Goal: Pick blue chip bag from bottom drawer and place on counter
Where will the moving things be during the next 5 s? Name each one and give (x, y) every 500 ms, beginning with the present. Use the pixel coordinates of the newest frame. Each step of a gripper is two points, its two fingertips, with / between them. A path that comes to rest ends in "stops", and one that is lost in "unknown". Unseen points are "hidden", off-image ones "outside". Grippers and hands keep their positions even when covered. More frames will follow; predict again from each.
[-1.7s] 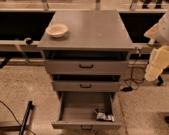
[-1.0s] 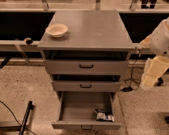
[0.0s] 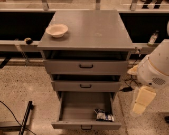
robot gripper: (128, 72)/(135, 115) (112, 77)/(115, 114) (104, 80)/(105, 114) (101, 82)/(100, 115) (99, 84)/(99, 115) (95, 92)/(98, 122) (91, 100)/(96, 128) (92, 100)/(97, 128) (96, 100)/(100, 126) (99, 104)/(106, 128) (100, 103)/(106, 125)

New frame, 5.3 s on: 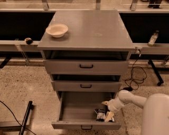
blue chip bag: (104, 116) (104, 116) (104, 116) (104, 116) (104, 116) (104, 115) (103, 115) (102, 113) (100, 110) (99, 107) (99, 106)
robot gripper: (102, 103)/(106, 122) (104, 104)/(106, 120) (105, 106)/(106, 121) (104, 108)/(105, 120) (104, 113)/(105, 116) (104, 114)/(103, 116) (103, 114)/(102, 116) (103, 111)/(103, 113) (103, 107)/(103, 109) (102, 104)/(102, 106) (102, 103)/(102, 104)

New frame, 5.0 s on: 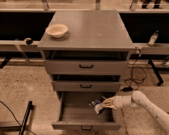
blue chip bag: (99, 106) (97, 99) (97, 93) (97, 89) (97, 85) (100, 76) (102, 67) (102, 55) (102, 43) (100, 38) (98, 36)
robot gripper: (102, 103)/(102, 104) (101, 96)/(101, 97) (101, 91)/(101, 92) (101, 86)/(101, 88) (101, 82)/(101, 83) (105, 72)/(105, 74) (109, 63)/(109, 65) (107, 49)/(107, 51) (106, 36)/(106, 38) (105, 31)/(105, 32) (103, 29)/(103, 30)

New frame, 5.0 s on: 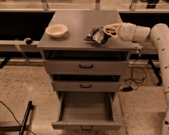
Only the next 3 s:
blue chip bag: (98, 36) (97, 36) (95, 37) (95, 37) (96, 36) (96, 37) (96, 38)
robot gripper: (103, 29)/(103, 30) (101, 29)/(101, 31) (100, 31)/(100, 32) (101, 29)/(99, 34) (104, 22)/(98, 40) (110, 14)/(98, 39) (116, 5)/(98, 39)

